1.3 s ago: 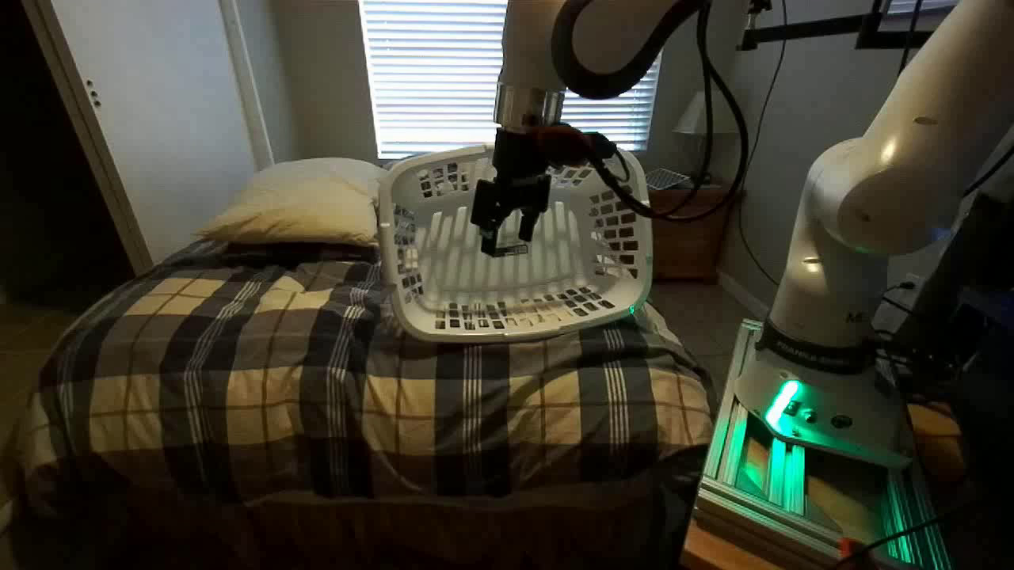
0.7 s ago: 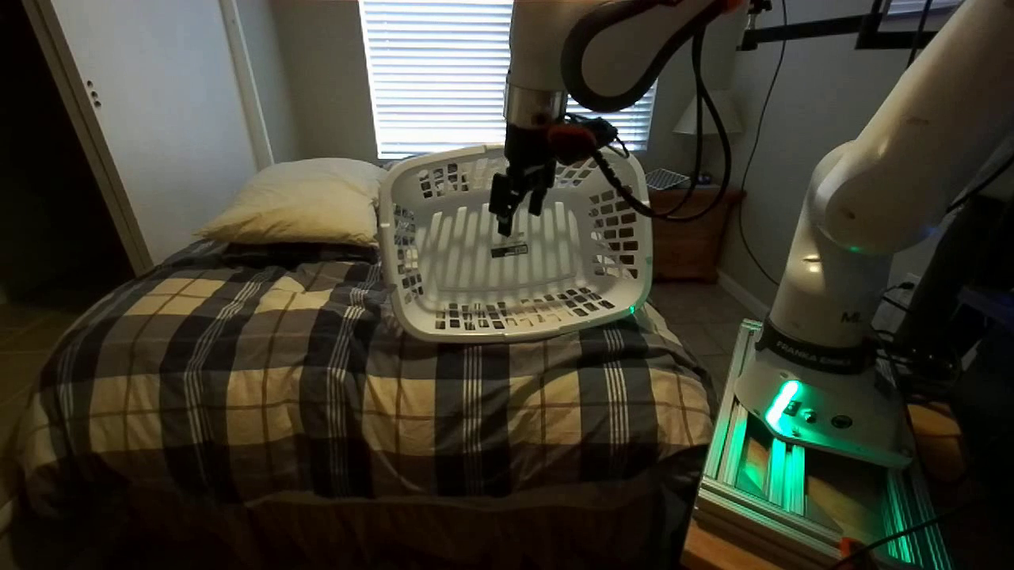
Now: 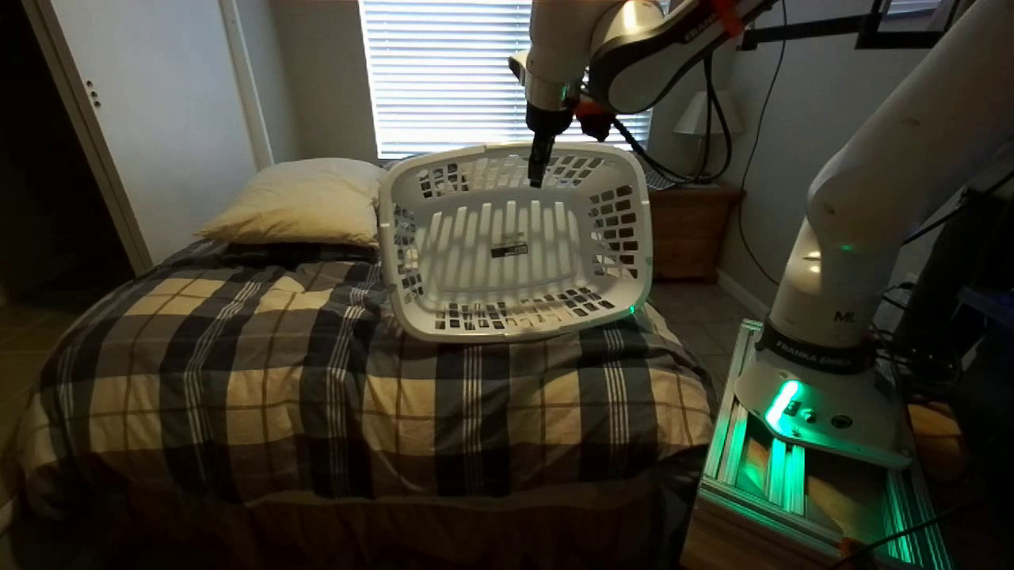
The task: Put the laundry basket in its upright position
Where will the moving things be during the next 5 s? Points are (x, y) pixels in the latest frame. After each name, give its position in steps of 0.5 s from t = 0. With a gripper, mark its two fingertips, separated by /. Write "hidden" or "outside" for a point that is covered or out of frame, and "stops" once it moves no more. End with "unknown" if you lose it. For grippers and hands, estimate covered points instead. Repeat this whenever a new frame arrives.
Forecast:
gripper: (541, 163)/(535, 184) (521, 140)/(520, 145) (512, 153)/(512, 153) (513, 140)/(513, 140) (528, 141)/(528, 141) (524, 120)/(524, 120) (520, 124)/(512, 128) (530, 134)/(505, 133) (549, 156)/(518, 146) (569, 191)/(536, 187) (581, 190)/(548, 194)

